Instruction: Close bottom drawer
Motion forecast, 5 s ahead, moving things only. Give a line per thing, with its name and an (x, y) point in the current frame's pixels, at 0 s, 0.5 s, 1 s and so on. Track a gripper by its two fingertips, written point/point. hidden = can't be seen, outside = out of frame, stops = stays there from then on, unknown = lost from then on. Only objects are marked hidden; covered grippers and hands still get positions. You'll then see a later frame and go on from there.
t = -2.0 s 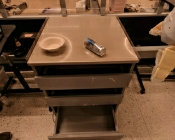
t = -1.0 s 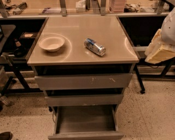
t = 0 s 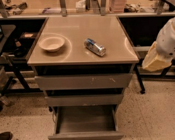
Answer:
robot gripper with yellow fingers: (142, 65)/(143, 68) (136, 82)/(137, 85) (130, 100)/(130, 103) (125, 114)/(125, 117) (118, 128)/(119, 131) (114, 136)/(115, 138) outside outside outside outside outside

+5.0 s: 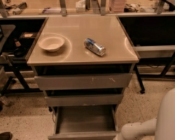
gray drawer: (86, 124) (86, 124) (86, 124) (86, 124) (86, 122) (86, 120) (85, 116) (85, 112) (85, 110) (85, 108) (85, 106)
robot gripper with yellow fingers: outside outside outside (107, 139)/(108, 139) (106, 138)/(107, 139) (106, 135)/(106, 137) (104, 129)/(105, 132) (102, 124)/(103, 127) (100, 121)/(101, 123) (99, 117)/(100, 119) (97, 115)/(98, 117)

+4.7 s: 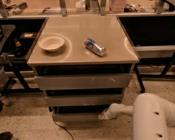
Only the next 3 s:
robot gripper with yellow fingers: (98, 116)/(99, 118) (97, 114)/(97, 117) (96, 113)/(97, 115) (96, 112)/(97, 115) (95, 112)/(97, 114) (99, 112)/(100, 114) (103, 111)/(104, 113)

